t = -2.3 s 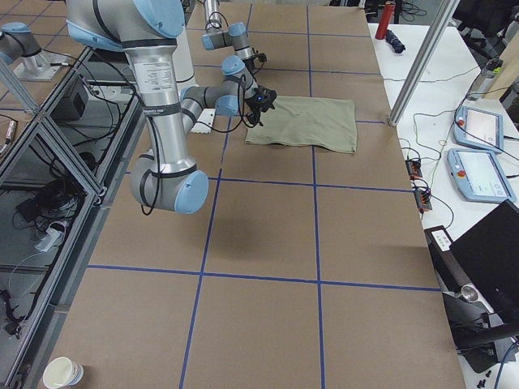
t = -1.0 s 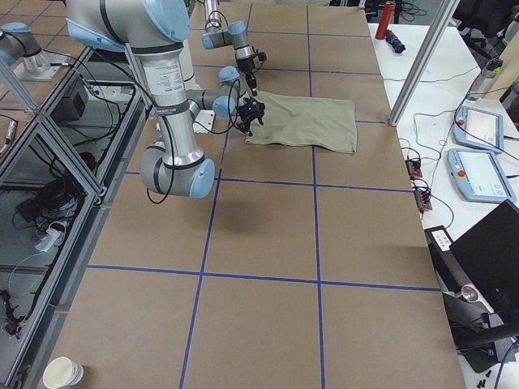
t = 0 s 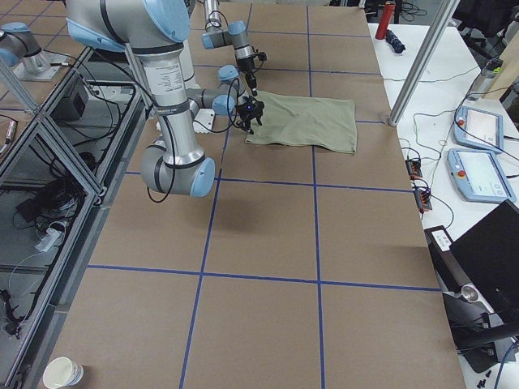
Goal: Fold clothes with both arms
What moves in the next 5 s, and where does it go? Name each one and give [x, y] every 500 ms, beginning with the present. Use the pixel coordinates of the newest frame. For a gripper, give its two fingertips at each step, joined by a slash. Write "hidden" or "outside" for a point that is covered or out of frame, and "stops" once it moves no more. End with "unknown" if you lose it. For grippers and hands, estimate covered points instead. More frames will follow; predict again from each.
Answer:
olive green garment: [302, 122] [302, 122] [294, 119] [285, 115] [278, 113] [282, 115] [285, 116] [286, 118] [288, 119] stops
robot's left gripper: [255, 97]/[255, 97] [255, 97]/[255, 97] [255, 97]/[255, 97] [251, 83]/[251, 83] [240, 58]/[240, 58] [254, 69]/[254, 69] [275, 75]/[275, 75] [291, 84]/[291, 84] [301, 88]/[301, 88] [306, 91]/[306, 91] [308, 91]/[308, 92]
robot's right gripper: [260, 126]/[253, 133] [260, 126]/[254, 132] [258, 125]/[257, 125] [255, 109]/[255, 110] [244, 93]/[244, 93] [258, 97]/[257, 97] [276, 110]/[276, 110] [287, 115]/[287, 115] [298, 119]/[298, 119] [304, 121]/[304, 122] [306, 122]/[304, 124]

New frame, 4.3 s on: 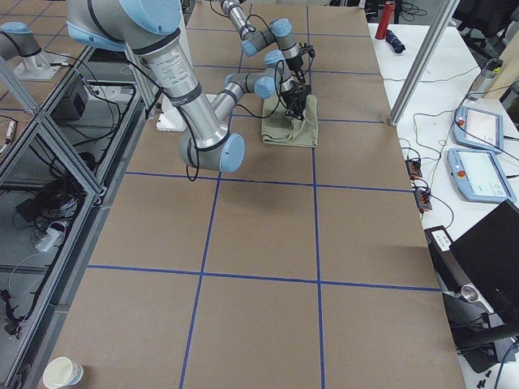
robot's left gripper: [305, 90]/[305, 90] [307, 91]/[307, 91] [310, 87]/[310, 90] [317, 72]/[316, 80] stops
robot's right gripper: [303, 121]/[302, 121] [305, 122]/[305, 123] [307, 118]/[303, 125] [298, 106]/[292, 119] [290, 115]/[286, 127] [311, 128]/[306, 137] [341, 140]/[337, 149] [339, 121]/[334, 133] [321, 114]/[315, 123] [315, 121]/[310, 127] [315, 125]/[313, 126]

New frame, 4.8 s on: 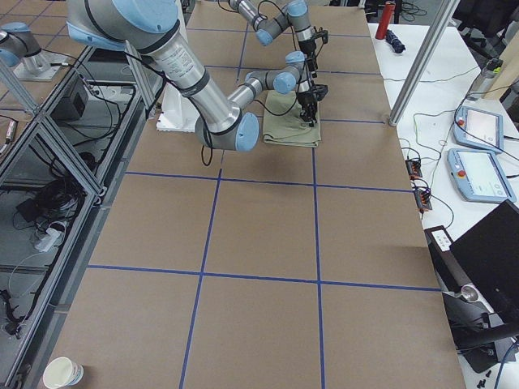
robot's left gripper: [316, 71]/[315, 78] [315, 71]/[314, 79] [315, 71]/[314, 79] [314, 73]/[313, 81] [310, 82]/[312, 90] [312, 91]/[315, 97] [310, 95]/[313, 100] [308, 99]/[310, 101] [314, 96]/[314, 96] [316, 92]/[316, 93] [320, 73]/[319, 81]
robot's right gripper: [315, 123]/[312, 127] [316, 127]/[316, 127] [319, 130]/[319, 131] [324, 119]/[321, 126] [328, 113]/[328, 125] [328, 114]/[328, 127] [327, 115]/[328, 128] [327, 116]/[328, 128] [327, 116]/[327, 129] [326, 118]/[327, 131] [328, 119]/[329, 132]

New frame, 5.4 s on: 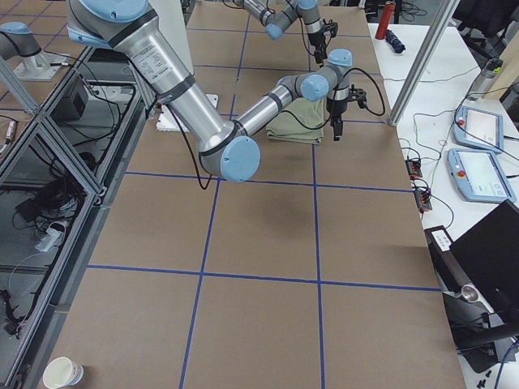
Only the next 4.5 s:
robot's left gripper: [325, 60]/[322, 69] [334, 19]/[326, 29] outside outside outside outside outside stops
robot's right gripper: [333, 127]/[336, 141] [335, 158]/[344, 175] [322, 191]/[330, 213] [290, 218]/[293, 243] [275, 224]/[277, 250] stops

